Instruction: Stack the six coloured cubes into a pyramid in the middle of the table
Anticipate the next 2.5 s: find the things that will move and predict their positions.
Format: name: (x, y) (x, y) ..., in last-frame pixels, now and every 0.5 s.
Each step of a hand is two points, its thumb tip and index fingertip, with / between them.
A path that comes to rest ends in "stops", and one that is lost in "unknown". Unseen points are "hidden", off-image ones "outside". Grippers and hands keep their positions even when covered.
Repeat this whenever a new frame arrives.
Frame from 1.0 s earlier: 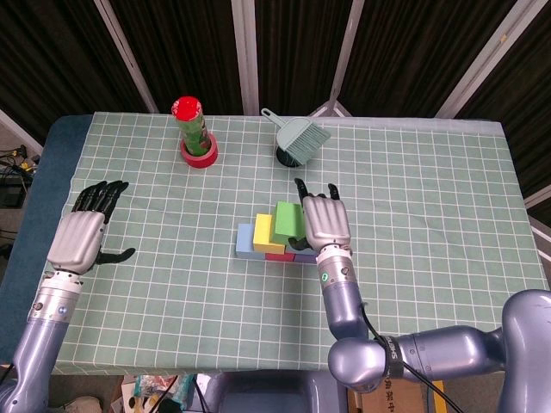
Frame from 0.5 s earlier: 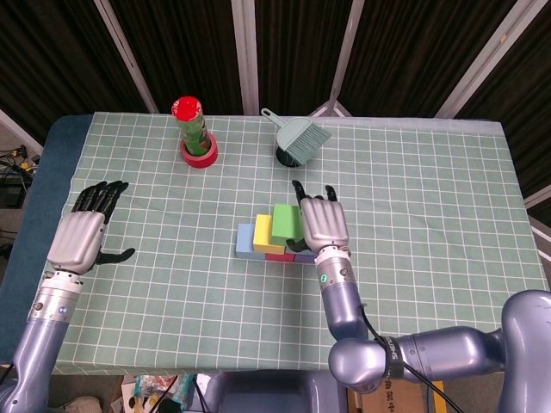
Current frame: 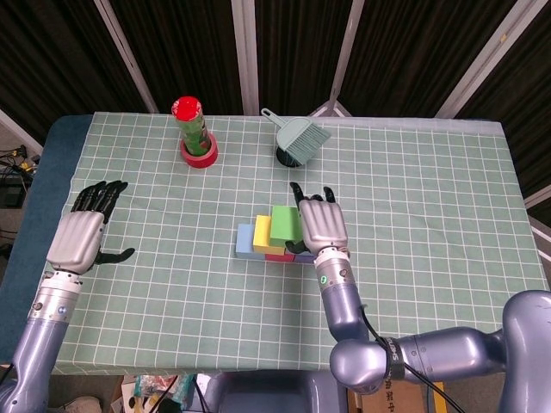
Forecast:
left robot hand: (133, 250)/(127, 183) (133, 250)/(126, 182) (133, 250)/(126, 182) (133, 251)/(127, 184) (131, 256)/(126, 191) (99, 272)/(90, 210)
right robot hand: (287, 243)/(292, 183) (289, 242)/(291, 186) (298, 244)/(298, 186) (349, 238)/(355, 179) (437, 249)/(457, 189) (484, 293)/(507, 237)

